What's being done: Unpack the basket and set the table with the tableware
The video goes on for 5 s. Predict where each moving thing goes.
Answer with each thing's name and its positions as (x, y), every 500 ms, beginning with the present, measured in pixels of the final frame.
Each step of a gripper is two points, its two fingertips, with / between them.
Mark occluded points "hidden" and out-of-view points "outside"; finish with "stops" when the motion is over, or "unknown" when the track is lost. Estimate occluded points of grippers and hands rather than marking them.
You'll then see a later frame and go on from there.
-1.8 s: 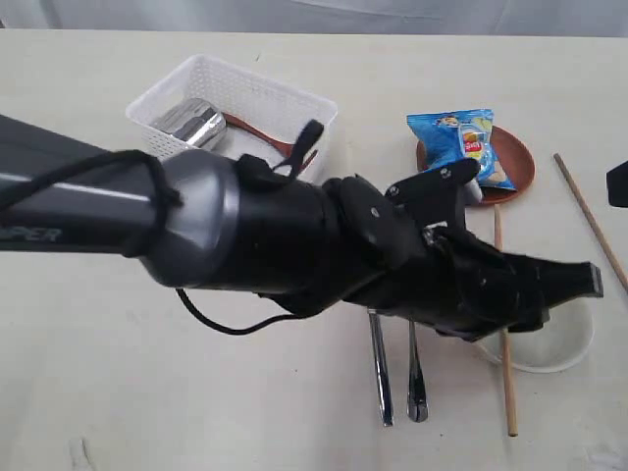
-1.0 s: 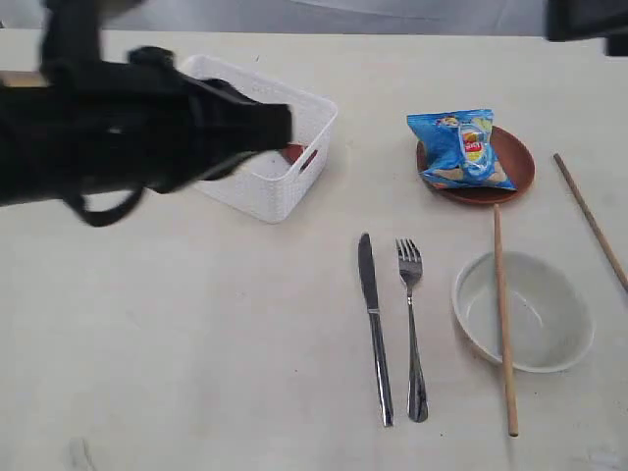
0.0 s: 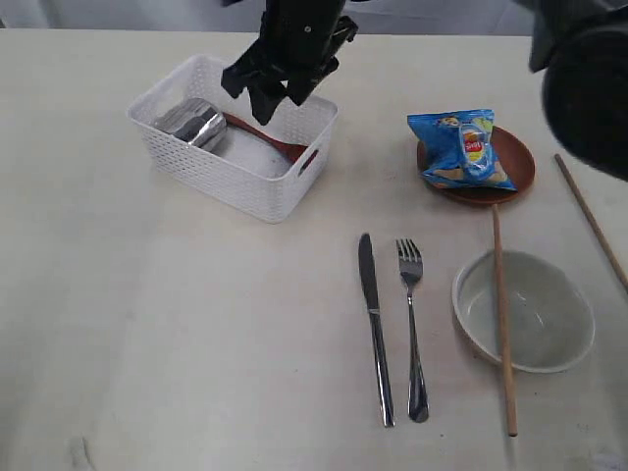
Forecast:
white plastic basket: (234, 139) (234, 139) (234, 139) (232, 142) (232, 142) (225, 147) (216, 152) (207, 161) (203, 166) (203, 166) (198, 166)
steel cup: (190, 127) (190, 127) (190, 127) (190, 128) (189, 129) (183, 135) (174, 144) (164, 150) (160, 151) (158, 152) (152, 150)
dark brown wooden spoon: (271, 141) (271, 141) (271, 141) (269, 144) (269, 145) (263, 149) (256, 154) (245, 160) (240, 162) (238, 163) (232, 166)
robot's right gripper: (253, 125)/(288, 107) (224, 149)/(252, 124) (235, 154)/(253, 135) (235, 133)/(235, 133) (180, 114)/(204, 103) (175, 119)/(211, 112) (167, 134)/(201, 124) (155, 160)/(176, 150) (157, 141)/(190, 113) (141, 171)/(121, 117) (159, 179)/(133, 129)

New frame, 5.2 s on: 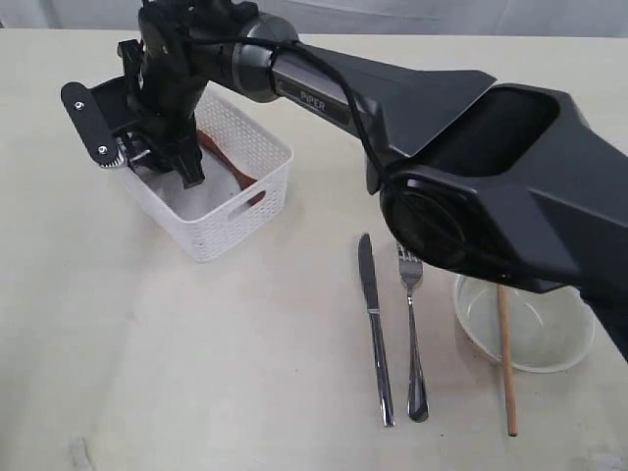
white plastic basket: (194, 166) (178, 165) (170, 162) stops
steel cup: (149, 149) (140, 150) (145, 145) (150, 149) (157, 124) (155, 54) (159, 43) (189, 65) (201, 82) (204, 83) (208, 84)
dark brown wooden spoon: (230, 167) (216, 170) (213, 165) stops
robot's left gripper: outside outside outside outside outside outside outside (90, 98)/(90, 98) (137, 87)/(137, 87) (153, 51)/(153, 51) (181, 21)/(181, 21)
robot's right gripper: (158, 175)/(133, 125) (152, 173)/(131, 123) (168, 177)/(146, 101) (164, 175)/(149, 119) (151, 143)/(147, 82) (134, 78)/(152, 21) (143, 53)/outside (184, 79)/(210, 14) (191, 77)/(217, 7) (184, 84)/(207, 11) (204, 123)/(224, 57)

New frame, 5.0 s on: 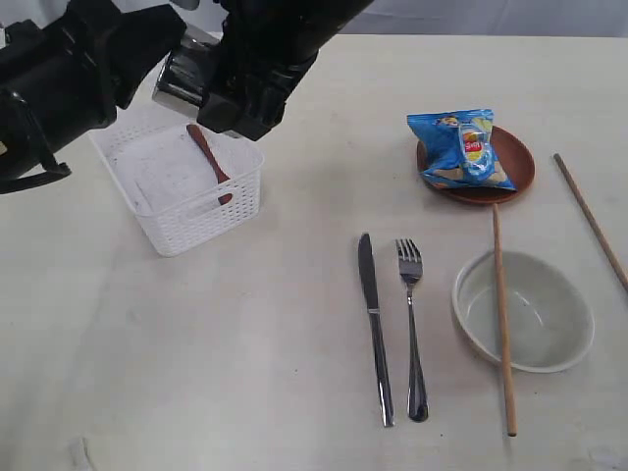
steel cup: (208, 84) (213, 88) (245, 58) (277, 71) (306, 95) (316, 116) (319, 133) stops
robot's left gripper: (181, 21)/(181, 21) (206, 21)/(206, 21) (213, 2)/(213, 2) (206, 1)/(206, 1) outside outside outside outside outside outside outside
robot's right gripper: (204, 123)/(224, 57) (202, 119)/(222, 53) (231, 90)/(256, 32) (296, 64)/(347, 36) (296, 119)/(349, 104) (298, 130)/(351, 125) (299, 146)/(351, 138) (281, 140)/(352, 122) (249, 109)/(327, 85) (121, 136)/(185, 122) (165, 167)/(199, 154)

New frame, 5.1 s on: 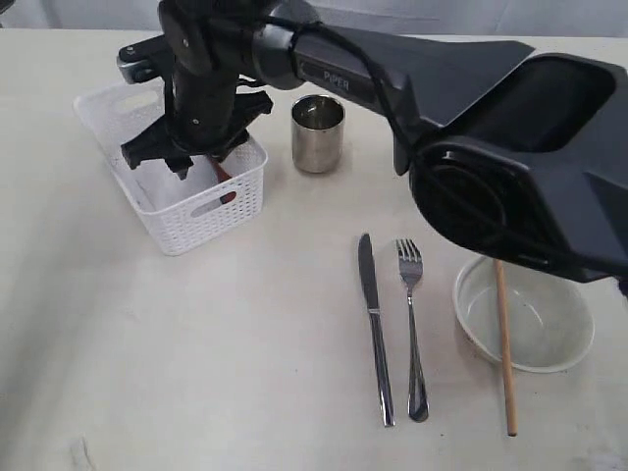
white plastic basket: (172, 162) (196, 160) (146, 192) stops
dark brown wooden spoon: (215, 164) (237, 157) (175, 182) (159, 123) (345, 90) (536, 174) (569, 233) (555, 247) (527, 268) (512, 280) (512, 280)
robot's right gripper: (175, 175)/(213, 159) (213, 183)/(246, 162) (166, 188)/(172, 183) (151, 125)/(158, 119) (293, 92)/(301, 87) (571, 163)/(583, 164) (583, 247)/(593, 250) (557, 258)/(567, 260) (538, 257)/(553, 260) (520, 255)/(564, 262) (590, 147)/outside

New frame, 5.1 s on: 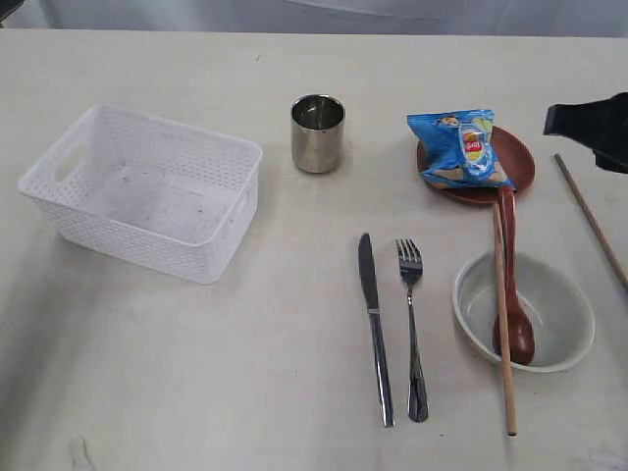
wooden chopstick: (599, 235) (599, 235) (599, 235) (600, 238) (567, 231) (535, 223) (514, 265) (499, 309) (502, 309) (504, 310) (446, 344)
robot's left gripper: outside outside outside outside outside outside (20, 12)/(20, 11) stops
robot's right gripper: (607, 150)/outside (599, 231)/outside (579, 241)/(616, 244) (599, 238)/(603, 239) (619, 176)/(625, 177) (543, 182)/(549, 183) (489, 293)/(494, 295) (499, 302)/(504, 304) (501, 303)/(506, 304) (500, 298)/(506, 300) (492, 297)/(527, 306)

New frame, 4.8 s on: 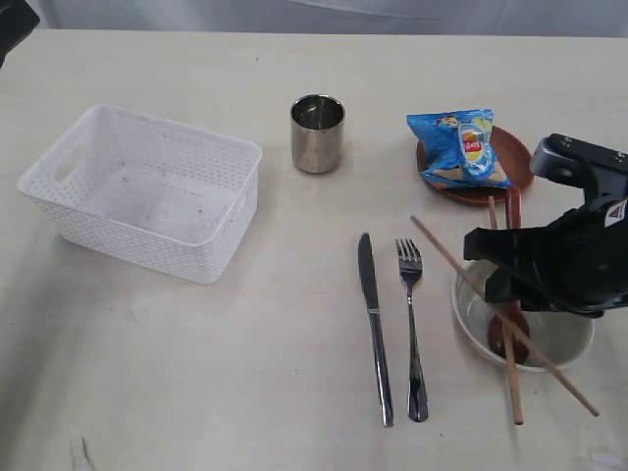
wooden chopstick: (504, 316) (358, 385) (254, 430) (265, 423) (276, 417) (307, 395) (421, 310) (477, 299) (486, 314) (495, 310) (501, 307)
robot's left gripper: (19, 11)/(19, 11) (19, 11)/(19, 11) (37, 32)/(38, 32) stops
robot's right gripper: (488, 296)/(524, 306) (497, 283)/(526, 288) (382, 412)/(416, 391) outside/(280, 441) (255, 468)/(271, 453) (287, 403)/(293, 398) (402, 243)/(409, 241) (481, 281)/(487, 281) (478, 282)/(484, 282) (485, 280)/(491, 280) (493, 277)/(500, 278)

